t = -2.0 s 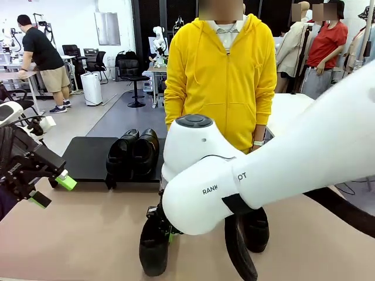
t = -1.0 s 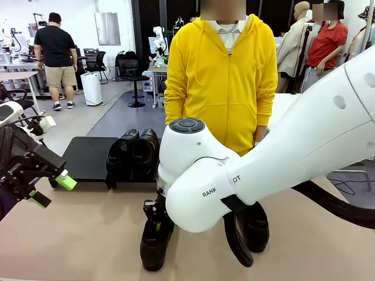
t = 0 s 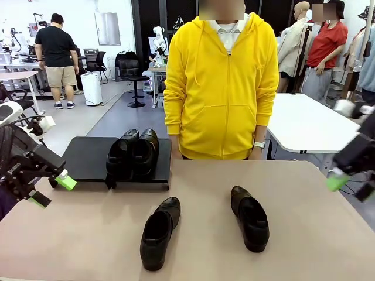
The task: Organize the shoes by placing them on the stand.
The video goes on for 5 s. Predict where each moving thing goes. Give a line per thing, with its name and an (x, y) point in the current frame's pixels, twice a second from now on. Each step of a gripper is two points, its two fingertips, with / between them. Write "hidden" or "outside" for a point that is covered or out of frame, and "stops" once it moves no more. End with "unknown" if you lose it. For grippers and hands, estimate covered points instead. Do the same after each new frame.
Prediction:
robot's left gripper: (72, 188)/(49, 203) (72, 188)/(49, 203) (72, 188)/(49, 203) (72, 188)/(49, 203) (139, 213)/(106, 223) (174, 223)/(141, 223) (179, 217)/(148, 214) (185, 228)/(155, 225) (184, 235)/(156, 230) (181, 236)/(163, 233) (173, 235)/(170, 234)
robot's right gripper: (354, 201)/(325, 189) (369, 197)/(343, 176) stops

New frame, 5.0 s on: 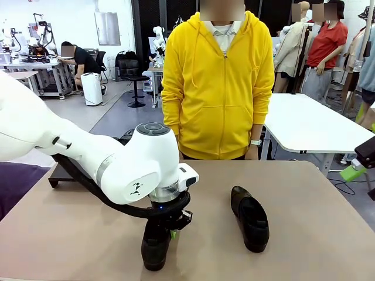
black leather shoe: (160, 233) (156, 212) (108, 176) (8, 181) (4, 186) (31, 168) (58, 150) (69, 146) (70, 150) stops
robot's left gripper: (173, 235)/(170, 234) (171, 216)/(169, 216) (119, 170)/(117, 170) (8, 175)/(6, 175) (12, 175)/(10, 175) (25, 163)/(23, 164) (73, 138)/(72, 138) (77, 142)/(75, 142) (77, 147)/(76, 147) (83, 140)/(73, 139) (85, 126)/(62, 124)

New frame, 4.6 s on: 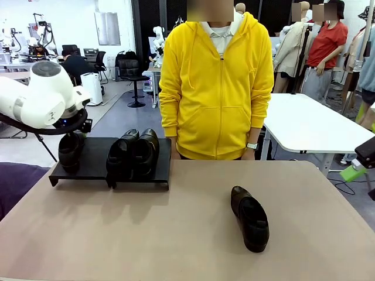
robot's left gripper: (84, 136)/(71, 135) (85, 128)/(61, 126) (14, 164)/(3, 166) (2, 173)/outside outside stops
robot's right gripper: (371, 199)/(344, 178) (371, 199)/(344, 179) (372, 199)/(344, 179) (372, 199)/(344, 179) (372, 199)/(344, 179) (372, 199)/(344, 179) (345, 197)/(312, 184) (266, 192)/(234, 189) (264, 193)/(232, 190) (258, 219)/(229, 215) (253, 220)/(226, 216)

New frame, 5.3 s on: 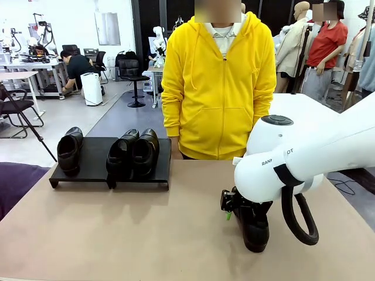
black leather shoe: (250, 219) (251, 219) (263, 214) (257, 213) (248, 214) (239, 214) (211, 217) (189, 221) (187, 223) stops
robot's right gripper: (250, 220)/(227, 217) (243, 220)/(234, 219) (251, 212)/(250, 212) (259, 190)/(258, 190) (266, 203)/(265, 203) (245, 208)/(244, 208) (191, 215)/(190, 215) (179, 218)/(178, 217) (181, 218)/(172, 217) (193, 196)/(169, 193) (294, 201)/(267, 190)

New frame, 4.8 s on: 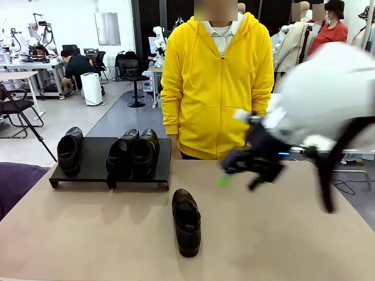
robot's left gripper: outside outside outside outside outside (22, 173)/(7, 179) (165, 200)/(134, 201) (168, 200)/(137, 202) (174, 199)/(143, 203) (178, 207)/(146, 209) (186, 213)/(156, 217)
robot's right gripper: (244, 190)/(215, 183) (343, 199)/(321, 180) (340, 201)/(316, 183) stops

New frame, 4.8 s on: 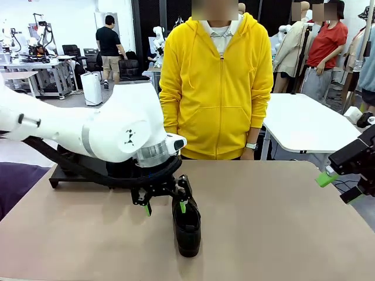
black leather shoe: (187, 223) (187, 223) (187, 223) (187, 223) (190, 218) (174, 191) (137, 173) (87, 163) (80, 160) (85, 149) (89, 135)
robot's left gripper: (182, 211)/(151, 213) (186, 221)/(157, 225) (187, 221)/(162, 225) (181, 222)/(169, 224) (179, 213)/(178, 214) (176, 186)/(175, 186) (81, 161)/(80, 161) (59, 155)/(58, 155) (63, 158)/(62, 158) (86, 131)/(85, 131) (82, 124)/(81, 124)

